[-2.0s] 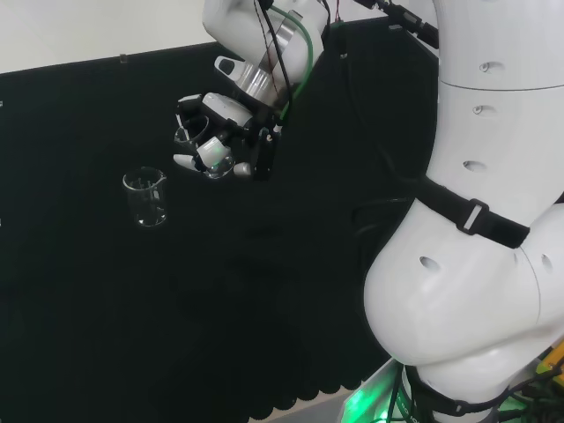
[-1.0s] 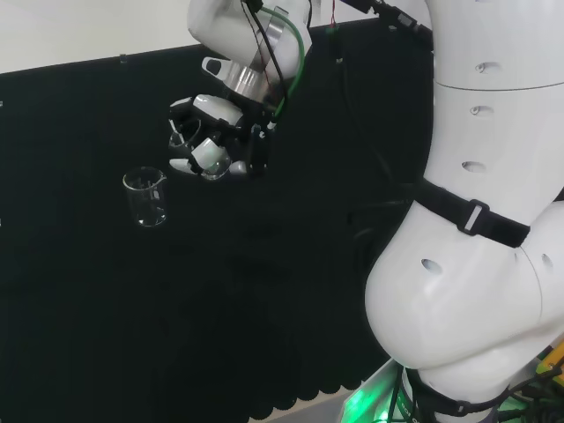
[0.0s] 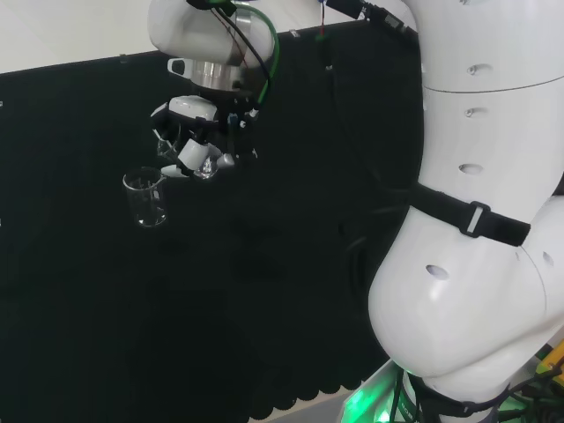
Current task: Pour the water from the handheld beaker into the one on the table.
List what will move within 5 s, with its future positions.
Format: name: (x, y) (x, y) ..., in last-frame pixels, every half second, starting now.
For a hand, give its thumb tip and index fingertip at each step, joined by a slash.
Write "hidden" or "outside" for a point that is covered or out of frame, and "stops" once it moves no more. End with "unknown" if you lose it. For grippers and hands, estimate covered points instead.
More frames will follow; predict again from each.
clear glass beaker: (188, 154) (183, 157) (181, 157) (178, 157) stops
five-fingered robot hand: (163, 171)/(172, 149) (160, 176)/(167, 152) (159, 178)/(163, 154) (157, 180)/(159, 157) (156, 183)/(155, 159) (155, 185)/(152, 161) (156, 186)/(151, 162) stops

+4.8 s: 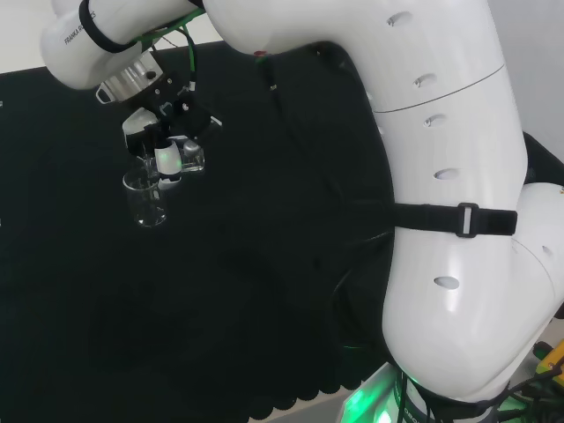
five-fingered robot hand: (159, 186)/(150, 164) (160, 186)/(150, 164) (160, 187)/(150, 165) (159, 186)/(148, 164) (157, 185)/(147, 164) (154, 187)/(143, 166) (155, 188)/(143, 168) (161, 188)/(149, 166) (162, 185)/(150, 163) (161, 182)/(150, 159) (160, 176)/(153, 151)

